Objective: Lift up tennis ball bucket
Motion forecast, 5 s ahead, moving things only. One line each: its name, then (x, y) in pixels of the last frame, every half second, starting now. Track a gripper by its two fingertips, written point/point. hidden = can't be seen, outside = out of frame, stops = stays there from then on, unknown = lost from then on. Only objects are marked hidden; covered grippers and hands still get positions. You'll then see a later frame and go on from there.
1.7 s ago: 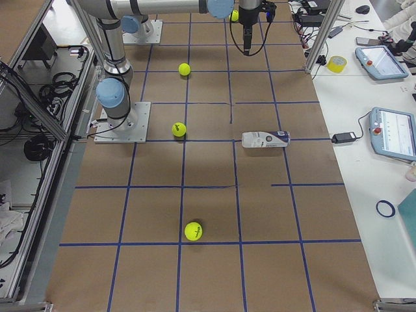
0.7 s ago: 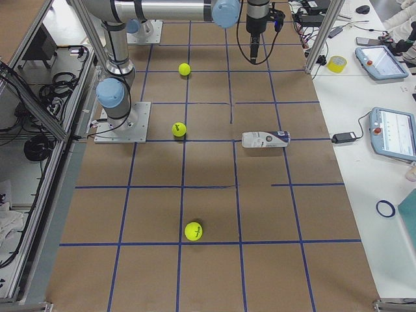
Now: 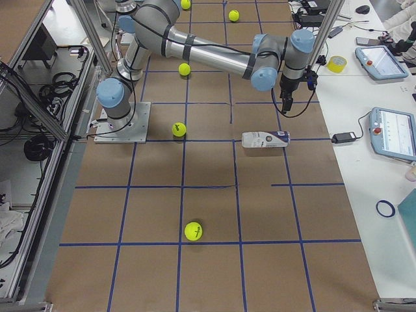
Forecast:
white tennis ball can: (266, 139) (266, 139) (266, 139) (266, 139) (266, 139) (267, 136) (265, 122) (261, 100) (257, 78) (252, 72) (247, 66)
robot's right gripper: (282, 97)/(283, 111) (283, 119)/(285, 134) (282, 133)/(286, 147) (281, 134)/(284, 149) (281, 136)/(283, 148) (282, 128)/(286, 140) (280, 110)/(286, 120) (270, 81)/(279, 88) (258, 66)/(269, 69) (246, 61)/(258, 60) (238, 58)/(249, 55)

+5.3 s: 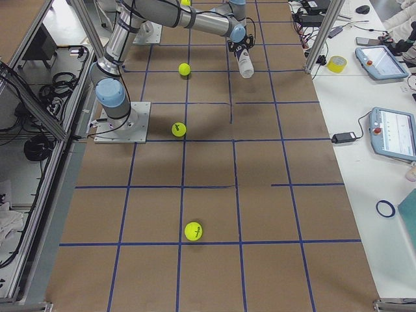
white tennis ball can: (244, 62) (240, 63) (236, 63) (234, 63) (234, 63) (233, 62) (237, 63) (243, 63) stops
robot's left gripper: outside outside outside outside outside outside outside outside (223, 3)/(226, 7) (240, 26)/(244, 28) (250, 40)/(254, 40)
robot's right gripper: (234, 56)/(245, 54) (230, 57)/(240, 54) (227, 56)/(238, 54) (226, 54)/(237, 52) (224, 51)/(236, 51) (227, 51)/(241, 51) (232, 49)/(247, 50) (246, 54)/(262, 58) (243, 49)/(258, 57) (239, 47)/(253, 57) (241, 47)/(252, 58)

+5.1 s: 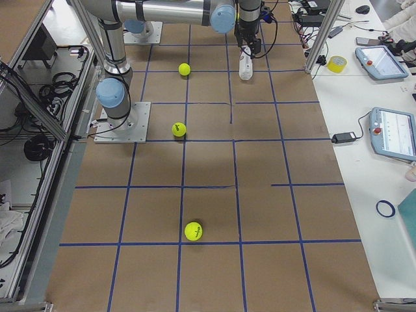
white tennis ball can: (246, 62) (245, 62) (243, 62) (243, 60) (244, 52) (246, 46) (248, 40) (251, 36) stops
robot's left gripper: (249, 43)/(254, 43) (245, 51)/(250, 51) (246, 52)/(248, 52) (249, 47)/(250, 47) (251, 37)/(251, 37) (252, 27)/(253, 27) (254, 23)/(254, 24) (255, 28)/(255, 29) (257, 32)/(257, 33) (256, 35)/(257, 36) (256, 29)/(257, 37)
robot's right gripper: (241, 47)/(252, 58) (241, 46)/(249, 58) (238, 44)/(244, 56) (236, 43)/(240, 56) (236, 41)/(237, 54) (234, 40)/(235, 53) stops

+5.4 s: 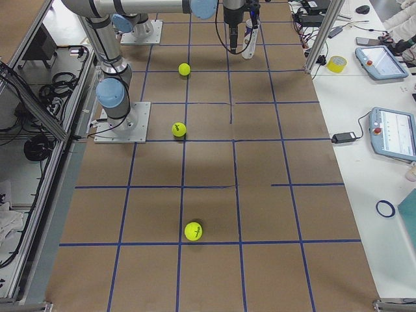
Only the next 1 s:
robot's left gripper: (255, 17)/(257, 28) outside/(242, 10) outside

